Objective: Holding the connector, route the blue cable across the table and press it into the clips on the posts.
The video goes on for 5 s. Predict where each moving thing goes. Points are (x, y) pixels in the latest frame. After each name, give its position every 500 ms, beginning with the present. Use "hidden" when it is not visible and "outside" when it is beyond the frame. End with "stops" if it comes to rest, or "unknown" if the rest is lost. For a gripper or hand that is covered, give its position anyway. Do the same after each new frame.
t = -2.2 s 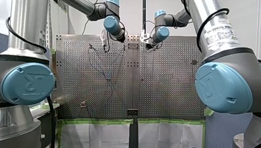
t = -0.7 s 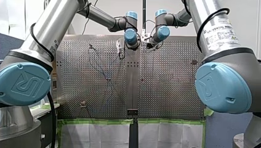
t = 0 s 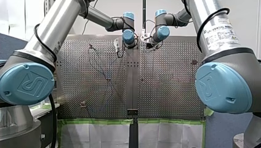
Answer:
robot's left gripper: (132, 44) (132, 48) (133, 48) (132, 50) (132, 51) (134, 57) (136, 68) (134, 76) (134, 83) (136, 80) (137, 82)
robot's right gripper: (148, 46) (148, 46) (148, 46) (147, 47) (149, 48) (151, 57) (151, 62) (152, 67) (152, 75) (154, 77) (155, 80)

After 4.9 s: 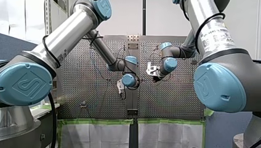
robot's left gripper: (137, 83) (135, 80) (134, 85) (134, 83) (135, 82) (139, 81) (142, 80) (152, 77) stops
robot's right gripper: (155, 79) (156, 80) (160, 78) (162, 78) (161, 78) (161, 78) (161, 79) (163, 78) (165, 75) stops

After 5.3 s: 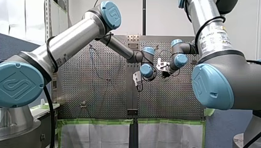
blue cable with connector: (115, 72) (115, 72) (115, 71) (116, 70) (117, 69) (117, 68) stops
robot's left gripper: (152, 76) (152, 77) (151, 73) (150, 59) (149, 46) (149, 49) (150, 50) (151, 50) (153, 52) (155, 49) (154, 45)
robot's right gripper: (163, 75) (163, 75) (163, 67) (162, 54) (163, 48) (165, 45) (168, 46) (170, 47) (172, 47) stops

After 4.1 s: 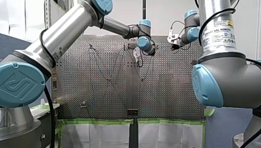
robot's left gripper: (153, 51) (156, 49) (153, 43) (151, 35) (150, 26) (147, 24) (150, 39) (150, 61) (146, 72) (140, 77) (129, 82)

